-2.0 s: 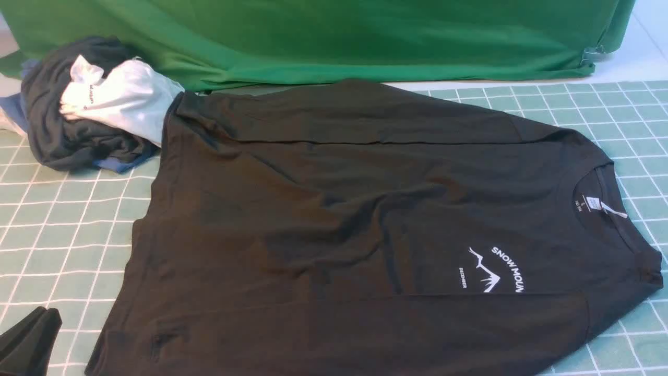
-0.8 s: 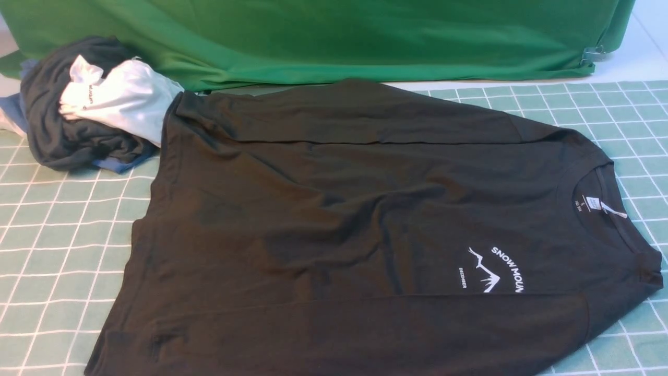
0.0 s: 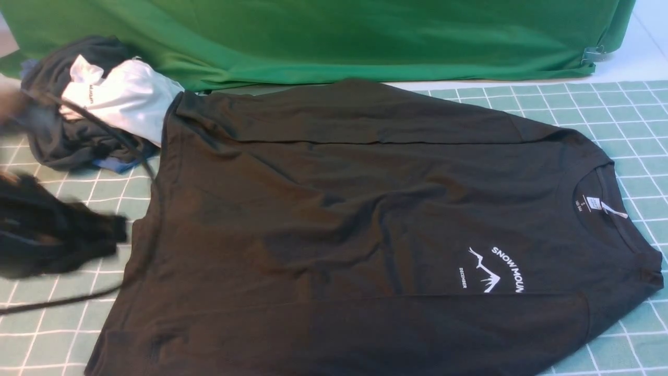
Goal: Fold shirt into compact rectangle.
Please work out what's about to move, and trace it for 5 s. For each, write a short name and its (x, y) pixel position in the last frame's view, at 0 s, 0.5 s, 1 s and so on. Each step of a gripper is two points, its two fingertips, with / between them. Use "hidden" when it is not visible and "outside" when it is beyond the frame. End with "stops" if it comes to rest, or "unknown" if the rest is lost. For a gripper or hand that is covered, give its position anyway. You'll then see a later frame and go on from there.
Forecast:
robot's left gripper: (112, 248)/(114, 248) (123, 326)/(123, 326) (104, 335)/(145, 339) (115, 333)/(129, 334) (118, 327)/(119, 327) (114, 325)/(116, 325) (111, 326)/(136, 329) (119, 340)/(132, 342) (121, 301)/(122, 301) (115, 186)/(116, 187) (137, 109)/(138, 109)
robot's right gripper: outside outside (635, 252)/(635, 252) (633, 240)/(634, 239) (633, 239)/(634, 239) (621, 264)/(622, 264) (620, 253)/(623, 252) (620, 252)/(623, 251) (621, 244)/(626, 243) (629, 203)/(633, 202) (659, 191)/(664, 189)

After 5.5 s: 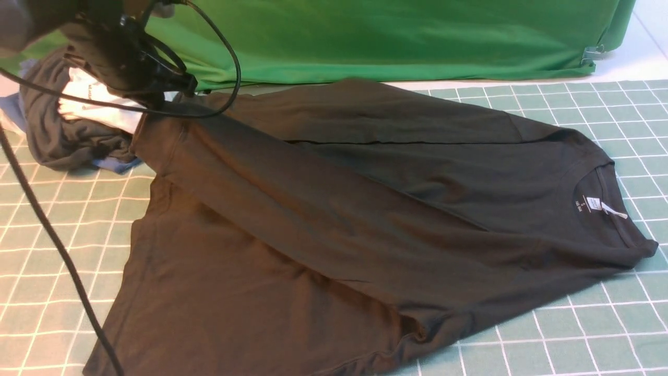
robot's left gripper: (160, 105)/(161, 105) (147, 103)/(173, 110) (185, 109)/(218, 104) (207, 131)/(234, 115) (215, 122)/(221, 118) (205, 103)/(207, 102) (190, 140)/(193, 140) (179, 219)/(182, 219) (179, 244)/(183, 243) (137, 264)/(183, 258) (151, 233)/(192, 234)
robot's right gripper: (663, 199)/(667, 197) (663, 198)/(667, 196) (663, 198)/(667, 196) (663, 197)/(667, 196) (663, 198)/(667, 197) outside outside outside stops

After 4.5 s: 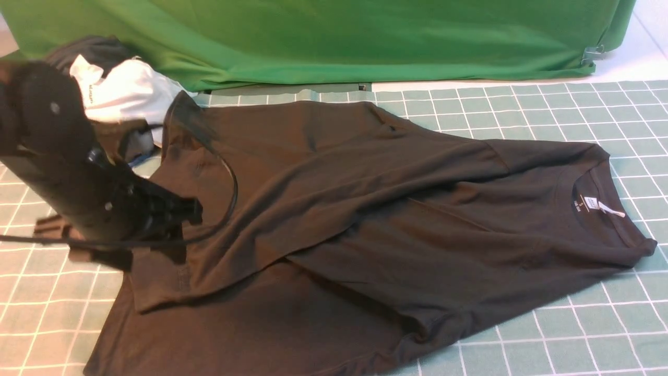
robot's left gripper: (137, 264)/(183, 258) (151, 233)/(192, 234) (166, 242)/(188, 245) (161, 221)/(163, 221) (126, 215)/(155, 220) (86, 322)/(118, 324) (83, 365)/(136, 361) (101, 374)/(133, 367) outside (69, 372)/(71, 371) (69, 368)/(72, 367)
robot's right gripper: outside outside outside outside outside outside outside outside (546, 304)/(553, 291) (386, 375)/(396, 336) outside/(371, 346)

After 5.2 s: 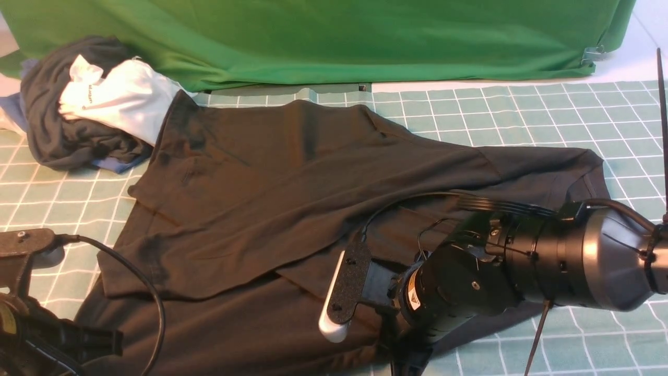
dark long-sleeve shirt: (337, 238) (353, 228) (369, 218) (362, 202) (354, 193) (351, 188) stops
robot's left gripper: (69, 368)/(72, 367) (57, 362)/(60, 362) (98, 231)/(101, 230) (125, 123)/(127, 122) (140, 106)/(142, 105) (126, 109)/(147, 106) (189, 103)/(195, 102) (303, 167)/(304, 167) (271, 113)/(272, 113) (303, 121)/(304, 121) (284, 158)/(284, 158)
robot's right gripper: (363, 366)/(366, 355) outside (400, 281)/(401, 279) (378, 157)/(379, 156) (350, 126)/(351, 125) (338, 130)/(353, 107) (411, 50)/(412, 49) (456, 21)/(456, 21) outside (613, 74)/(613, 74) (595, 72)/(595, 72)

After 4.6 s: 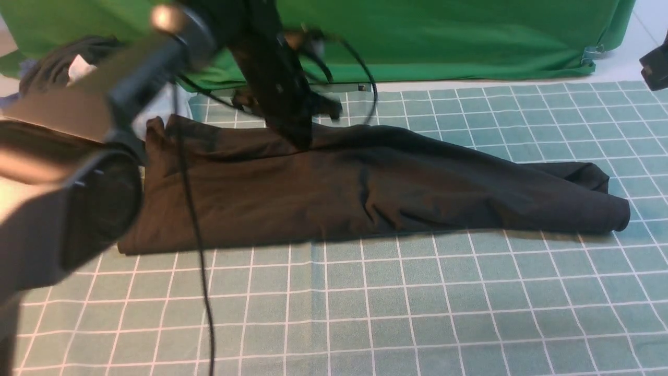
robot's left gripper: (308, 146)/(309, 147) (284, 146)/(285, 146) (277, 74)/(278, 75) (255, 145)/(256, 145) (243, 229)/(243, 229) (243, 229)/(244, 229) (244, 227)/(245, 227) (242, 224)/(243, 224) (249, 207)/(250, 207) (202, 208)/(203, 208) (147, 212)/(152, 211)
robot's right gripper: (613, 73)/(613, 73) (589, 71)/(589, 71) (616, 72)/(616, 72) (607, 142)/(637, 140) (566, 189)/(600, 192) (576, 185)/(579, 186) (595, 159)/(601, 159) (618, 136)/(639, 134) (548, 171)/(550, 171) (588, 154)/(591, 154) (625, 173)/(629, 173)

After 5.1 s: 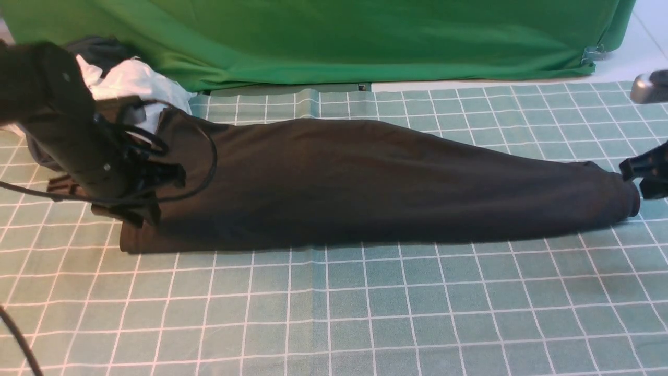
dark long-sleeve shirt: (355, 187) (355, 187) (357, 185) (356, 211) (353, 244) (350, 277) (350, 284) (354, 283) (388, 280) (365, 275) (324, 278)
robot's left gripper: (147, 221)/(159, 219) (133, 232)/(185, 229) (157, 226)/(164, 226) (150, 214)/(157, 214) (113, 303)/(122, 302) (45, 316)/(99, 314) (104, 298)/(145, 298) (139, 300)/(140, 300) (94, 265)/(95, 265) (107, 251)/(108, 251) (122, 251)/(123, 251)
robot's right gripper: (619, 184)/(623, 184) (610, 179)/(614, 179) (600, 184)/(627, 185) (593, 203)/(597, 203) (651, 281)/(656, 281) (636, 293)/outside (613, 270)/(666, 274) (619, 289)/(623, 289) outside (515, 165)/(518, 165) (283, 225)/(286, 224)

